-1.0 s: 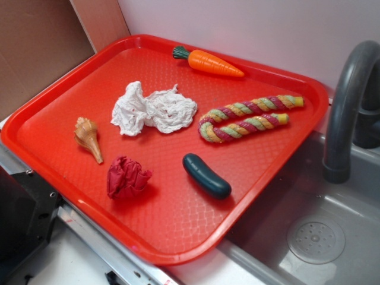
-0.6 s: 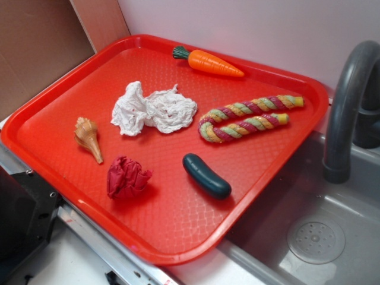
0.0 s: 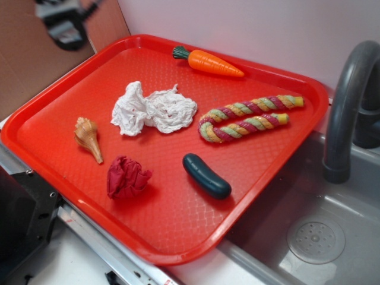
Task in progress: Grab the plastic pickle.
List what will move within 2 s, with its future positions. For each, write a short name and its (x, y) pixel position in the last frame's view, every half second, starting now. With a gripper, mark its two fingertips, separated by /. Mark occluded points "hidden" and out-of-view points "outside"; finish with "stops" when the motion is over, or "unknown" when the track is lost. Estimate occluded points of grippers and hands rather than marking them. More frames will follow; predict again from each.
dark green plastic pickle: (206, 176) (206, 176) (206, 176) (205, 174) (198, 161)
robot's right gripper: outside/(89, 37) (176, 67)/(143, 113) (216, 138)/(173, 176) (226, 163)/(188, 197) (219, 168)/(197, 189)

